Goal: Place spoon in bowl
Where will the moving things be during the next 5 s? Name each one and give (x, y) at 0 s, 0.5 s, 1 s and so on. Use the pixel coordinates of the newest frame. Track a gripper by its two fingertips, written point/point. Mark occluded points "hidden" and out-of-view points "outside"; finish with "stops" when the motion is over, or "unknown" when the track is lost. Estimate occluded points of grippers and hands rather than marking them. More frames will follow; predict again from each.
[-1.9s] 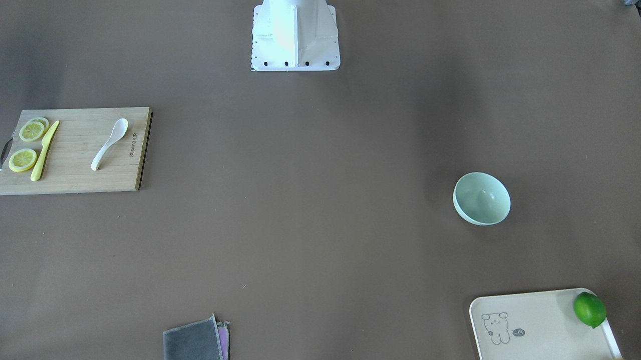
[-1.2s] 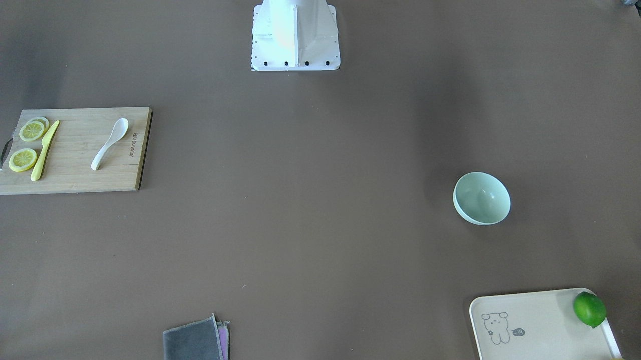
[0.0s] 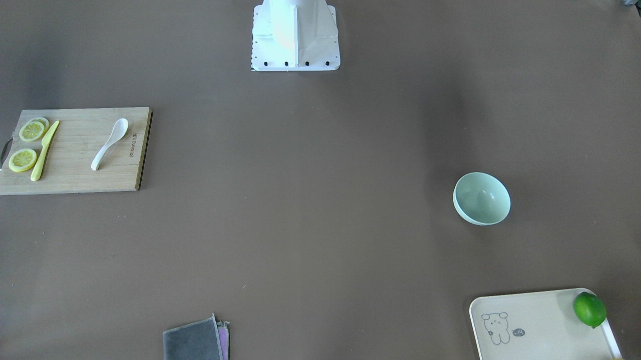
mint green bowl: (482, 199) (482, 199) (482, 199) (482, 199) (477, 200) (452, 203) (406, 199) (327, 180) (306, 172) stops
robot's left gripper: outside outside (613, 174)/(578, 162) (545, 204)/(513, 194) (520, 207)/(490, 198) (496, 208)/(492, 207) (433, 211)/(431, 211) (350, 185)/(349, 185) (333, 177)/(332, 177) (327, 171)/(322, 170) (369, 174)/(339, 170)
robot's right gripper: outside outside (35, 154)/outside (49, 155)/(8, 157) stops

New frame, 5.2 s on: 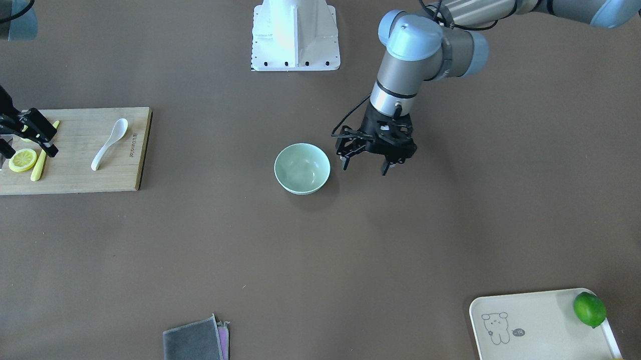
white ceramic spoon: (111, 140) (111, 140) (111, 140) (111, 140) (111, 140) (111, 139) (119, 139) (151, 139) (211, 144) (271, 149) (299, 157)
robot's left gripper: (406, 177)/(368, 172) (543, 186)/(500, 176) (594, 186)/(549, 174) stops
robot's right gripper: (57, 156)/(17, 157) (77, 158)/(42, 152) (108, 158)/(77, 150) (112, 156)/(85, 148) (112, 155)/(88, 149) (106, 154)/(101, 152) (111, 152)/(105, 150) (145, 152)/(139, 151) (214, 142)/(208, 139) (281, 153)/(277, 150) (293, 167)/(286, 162)

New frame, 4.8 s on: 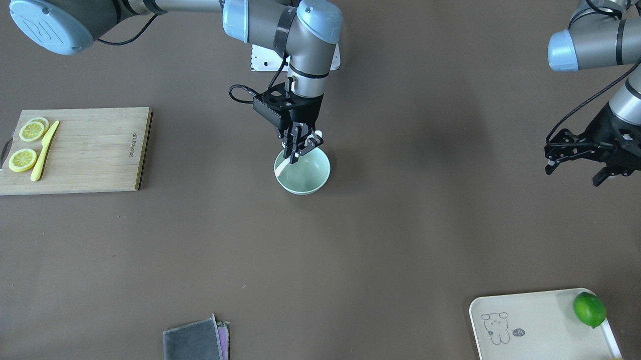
white ceramic spoon: (301, 151) (297, 163) (294, 175) stops
robot's left gripper: (593, 183)/(548, 173) (593, 181)/(549, 171) (595, 178)/(552, 168) (602, 169)/(560, 157) outside/(632, 129) outside outside outside stops
robot's right gripper: (293, 161)/(288, 157) (298, 168)/(281, 157) (250, 149)/(214, 138) (152, 150)/(107, 144) (22, 141)/outside outside outside outside stops

